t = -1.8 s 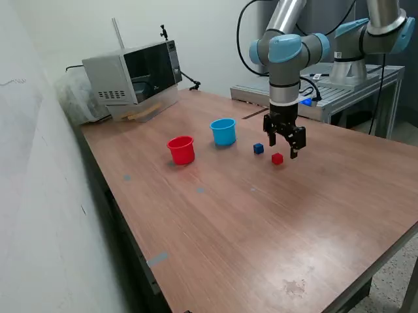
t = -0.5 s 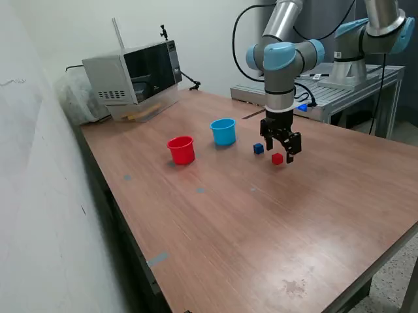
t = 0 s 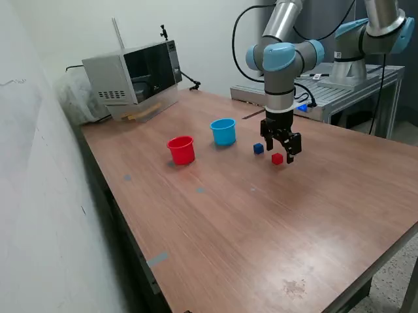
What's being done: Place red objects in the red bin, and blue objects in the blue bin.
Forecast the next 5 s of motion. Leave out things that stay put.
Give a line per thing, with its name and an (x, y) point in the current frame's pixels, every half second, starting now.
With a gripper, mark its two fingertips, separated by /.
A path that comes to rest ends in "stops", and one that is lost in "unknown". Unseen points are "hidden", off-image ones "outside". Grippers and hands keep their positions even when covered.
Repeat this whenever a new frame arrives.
red cube: (277, 158) (277, 158) (278, 159) (271, 143) (242, 118) (218, 115) (197, 119) (183, 126) (178, 132) hidden hidden
gripper: (271, 150)/(290, 162) (280, 159)/(280, 159) (280, 159)/(280, 159) (273, 144)/(273, 144) (245, 119)/(245, 119) (217, 111)/(217, 111) (198, 119)/(198, 119) (183, 128)/(183, 128) (179, 132)/(179, 132) (177, 125)/(179, 136) (182, 116)/(185, 128)

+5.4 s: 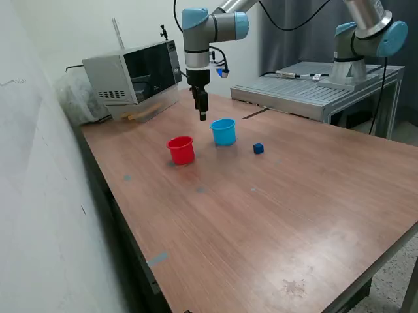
blue cube: (259, 149) (259, 149) (259, 149) (259, 149) (259, 149) (259, 149) (259, 149) (259, 149) (259, 149) (257, 147) (250, 136)
gripper: (198, 109)/(203, 120) (223, 116)/(232, 127) (246, 134)/(261, 145) (247, 141)/(261, 153) (243, 139)/(255, 151) (247, 136)/(259, 147) (252, 136)/(266, 147) (255, 136)/(269, 147) (255, 138)/(270, 149) (264, 147)/(264, 147) (263, 147)/(263, 147)

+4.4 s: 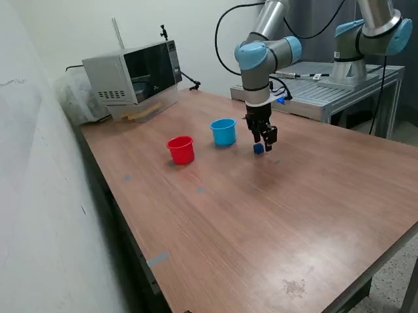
blue cube: (259, 149) (251, 138) (243, 128) (236, 117) (229, 116) hidden hidden hidden hidden hidden hidden
gripper: (260, 143)/(267, 148) (264, 148)/(264, 148) (259, 136)/(259, 136) (239, 116)/(239, 116) (232, 111)/(232, 111) (227, 103)/(234, 112) (228, 87)/(236, 95) (252, 47)/(266, 52) (290, 21)/(313, 22) (311, 16)/(335, 18) (314, 16)/(339, 17)

